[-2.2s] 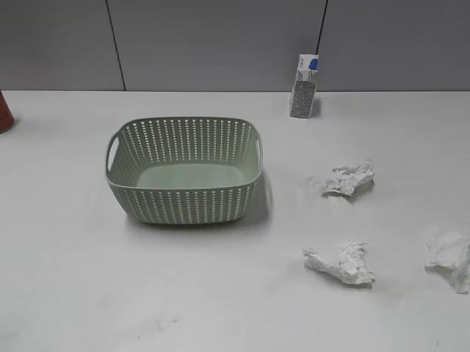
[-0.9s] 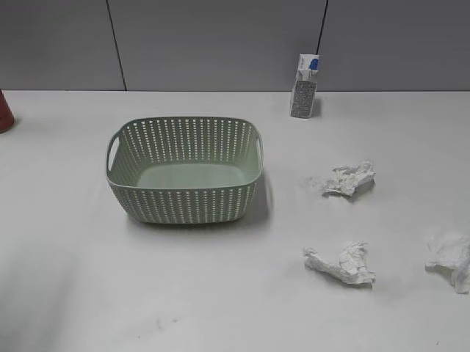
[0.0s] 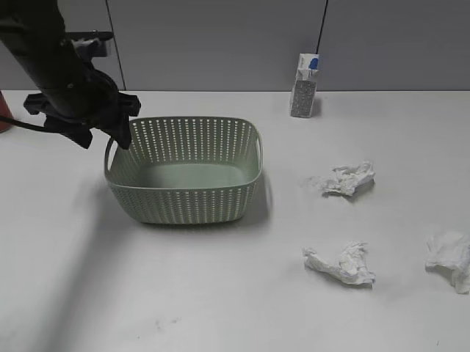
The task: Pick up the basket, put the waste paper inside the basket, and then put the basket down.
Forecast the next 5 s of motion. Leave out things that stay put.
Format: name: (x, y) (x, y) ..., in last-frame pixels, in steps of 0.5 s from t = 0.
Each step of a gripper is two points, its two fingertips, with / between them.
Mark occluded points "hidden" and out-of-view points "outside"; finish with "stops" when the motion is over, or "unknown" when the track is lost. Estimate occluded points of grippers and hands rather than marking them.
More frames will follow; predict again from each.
green perforated plastic basket: (184, 170) (178, 170) (173, 170) (167, 176) (160, 185) (152, 195) (149, 199) (149, 199) (150, 198) (152, 196) (154, 193)
crumpled white paper: (349, 180) (349, 180) (349, 180) (349, 180) (349, 180) (349, 180) (349, 180) (350, 180) (343, 165) (236, 138) (193, 144)
robot's left gripper: (93, 143)/(127, 145) (103, 170)/(132, 172) (117, 173)/(122, 173) (103, 155)/(103, 155) (88, 197)/(89, 197) (90, 195)/(90, 195) (90, 195)/(90, 195) (90, 195)/(90, 195) (90, 194)/(90, 194) (94, 194)/(95, 194) (96, 193)/(96, 193)
robot's right gripper: outside outside outside outside outside (411, 164)/(454, 159) (334, 176)/(368, 170) (343, 190)/(360, 186) (356, 162)/(361, 162) (224, 116)/(229, 114) (186, 159)/(216, 145)

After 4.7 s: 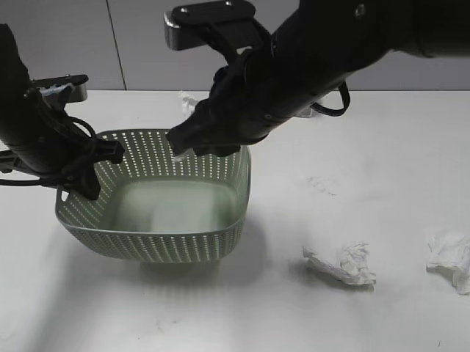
green perforated plastic basket: (154, 195) (154, 192) (155, 189) (159, 185) (166, 180) (167, 184) stops
crumpled white paper: (189, 126) (195, 159) (201, 191) (206, 207) (209, 202) stops
long crumpled white paper: (341, 265) (341, 265) (341, 265) (344, 265) (350, 267) (284, 155) (183, 170) (153, 200) stops
crumpled white paper: (450, 260) (450, 260) (450, 260) (450, 260) (450, 260) (450, 260) (450, 260) (450, 260) (450, 260) (453, 262) (371, 173)
robot's left gripper: (95, 194)/(95, 194) (96, 192)/(96, 192) (96, 190)/(97, 190) (99, 186)/(99, 186) (110, 175)/(110, 175) (110, 183)/(110, 183) stops
robot's right gripper: (196, 146)/(208, 141) (186, 161)/(220, 146) (286, 169)/(321, 154) (311, 264)/(341, 246) (326, 261)/(327, 260) (245, 106)/(247, 105) (160, 158)/(192, 145) (292, 93)/(333, 80) (451, 221)/outside (435, 256)/outside (386, 198)/(388, 198)

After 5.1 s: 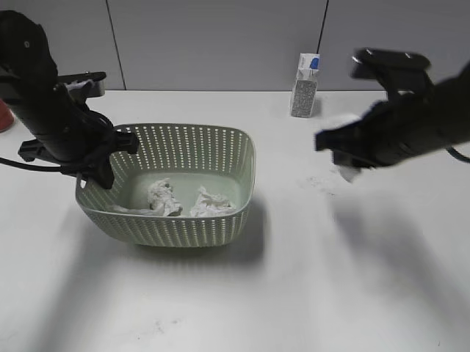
green perforated plastic basket: (166, 185) (166, 185) (166, 184) (165, 174) (178, 173) (182, 173) (185, 172) stops
crumpled white paper: (211, 205) (211, 205) (211, 204) (210, 193) (214, 186) stops
long crumpled white paper: (152, 201) (152, 201) (151, 201) (151, 190) (163, 186) (166, 186) stops
crumpled white paper: (346, 147) (202, 101) (195, 186) (193, 177) (199, 174) stops
robot's left gripper: (109, 183)/(110, 183) (110, 184)/(110, 184) (109, 184)/(109, 184) (111, 173)/(111, 173) (115, 175)/(132, 174) (92, 144)/(137, 144) outside/(49, 115) outside outside outside outside
robot's right gripper: (332, 155)/(333, 155) (196, 117)/(208, 114) (214, 93)/(260, 85) (426, 93)/(469, 87) outside outside outside stops

